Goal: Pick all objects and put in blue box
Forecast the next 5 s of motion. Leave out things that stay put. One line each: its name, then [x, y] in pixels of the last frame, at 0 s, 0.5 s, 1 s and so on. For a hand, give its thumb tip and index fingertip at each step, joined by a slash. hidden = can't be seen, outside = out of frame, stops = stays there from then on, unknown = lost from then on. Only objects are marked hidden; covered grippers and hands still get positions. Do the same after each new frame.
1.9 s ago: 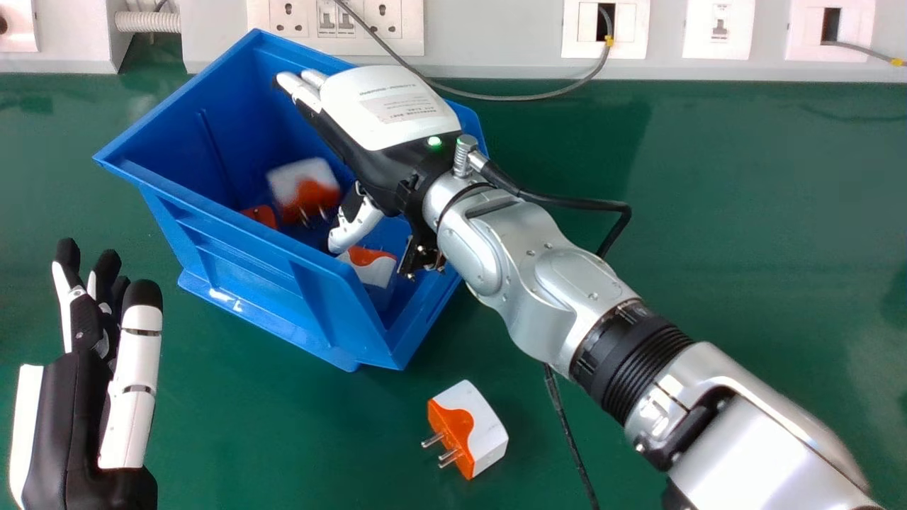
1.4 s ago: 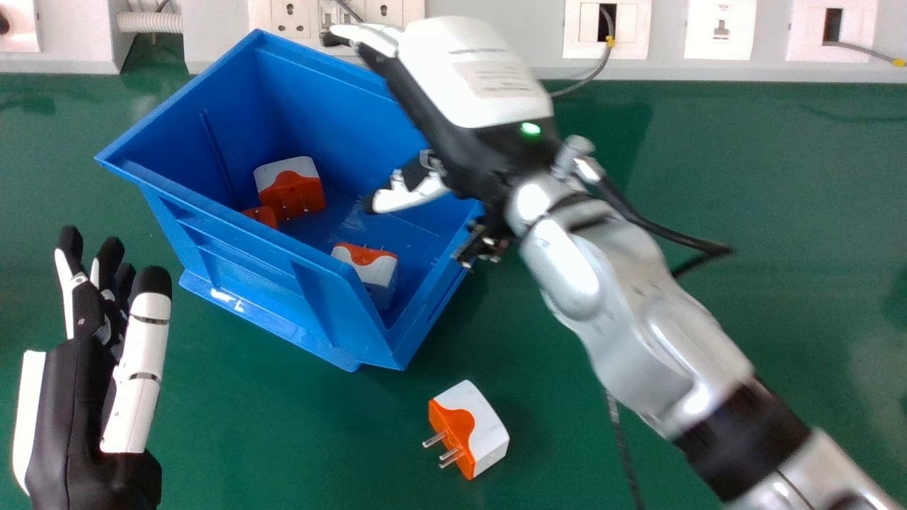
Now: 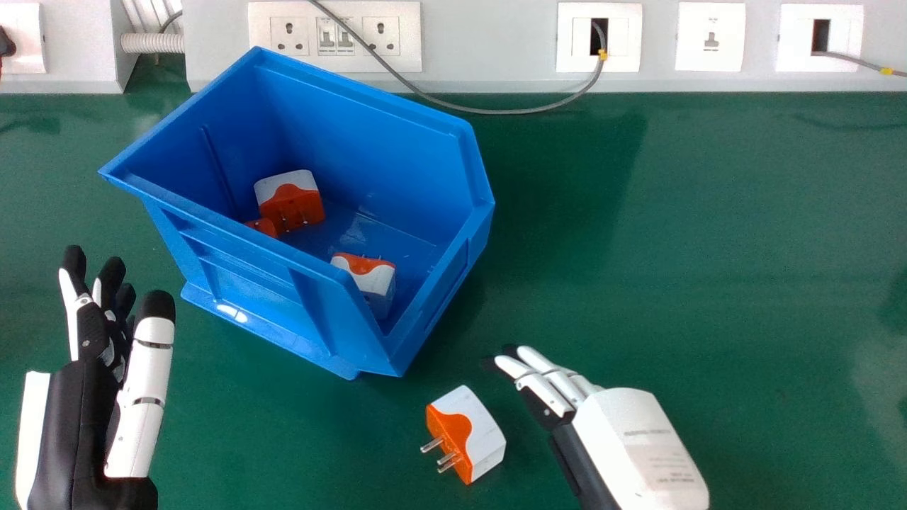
orange and white plug adapter: [468, 431] [468, 431] [468, 431] [468, 431] [464, 422] [461, 415] [458, 410] [461, 407] [539, 414] [563, 344] [485, 238]
left robot hand: [159, 299]/[74, 254] [156, 297]/[73, 251] [151, 295]/[69, 249] [141, 287]/[58, 243] [130, 276]/[46, 232] [131, 269]/[44, 226] [134, 265]/[45, 222] [139, 259]/[47, 215] [138, 255]/[47, 214] [138, 259]/[54, 218] [141, 265]/[59, 223]
right robot hand: [475, 509]/[492, 363] [451, 509]/[471, 366] [427, 509]/[452, 366] [426, 500]/[451, 356] [431, 486]/[446, 351] [431, 480]/[440, 356] [430, 477]/[433, 365] [434, 473]/[432, 371] [500, 476]/[512, 377] [516, 411]/[533, 306] [445, 312]/[452, 201]

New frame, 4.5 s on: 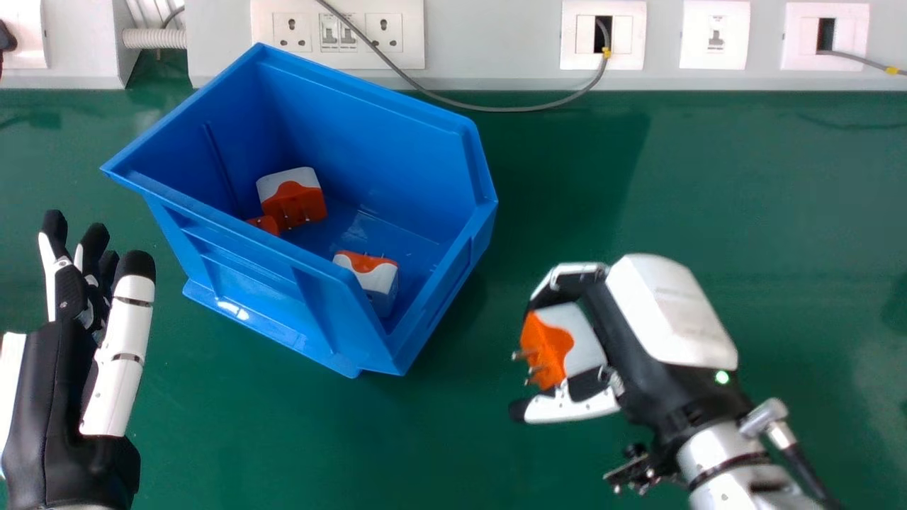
orange and white plug adapter: [563, 344] [485, 238] [409, 163] [374, 197] [365, 204] [358, 206] [352, 212] [347, 219] stops
left robot hand: [138, 259]/[54, 218] [141, 265]/[59, 223] [143, 272]/[61, 229] [141, 288]/[51, 245] [141, 294]/[48, 250] [143, 286]/[52, 243] [149, 275]/[59, 232] [154, 264]/[65, 221] stops
right robot hand: [516, 411]/[533, 306] [445, 312]/[452, 201] [378, 241]/[374, 128] [361, 267]/[343, 169] [359, 268]/[333, 177] [373, 250]/[359, 150] [401, 226]/[409, 109] [429, 202]/[459, 69] [519, 212]/[557, 93] [650, 243]/[687, 160] [734, 262]/[768, 200]

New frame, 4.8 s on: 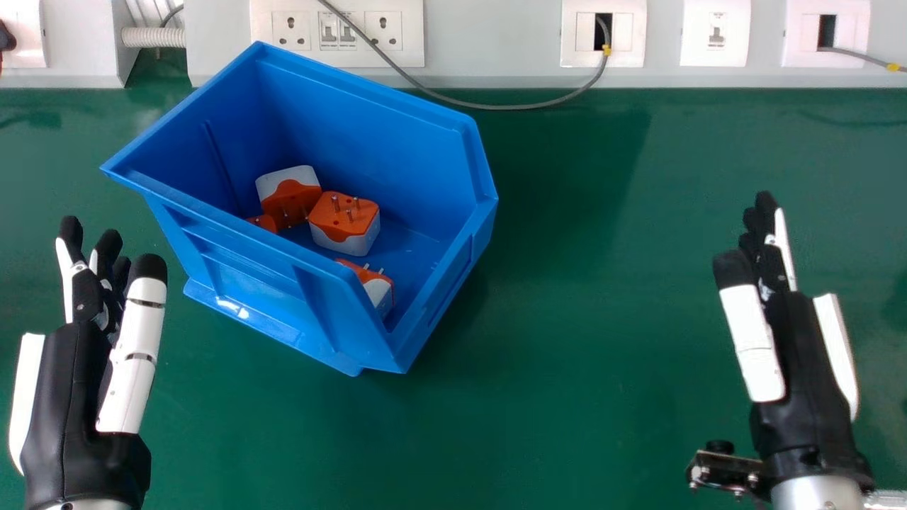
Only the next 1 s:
right robot hand: [728, 262]/[765, 200] [742, 261]/[772, 201] [755, 259]/[779, 202]

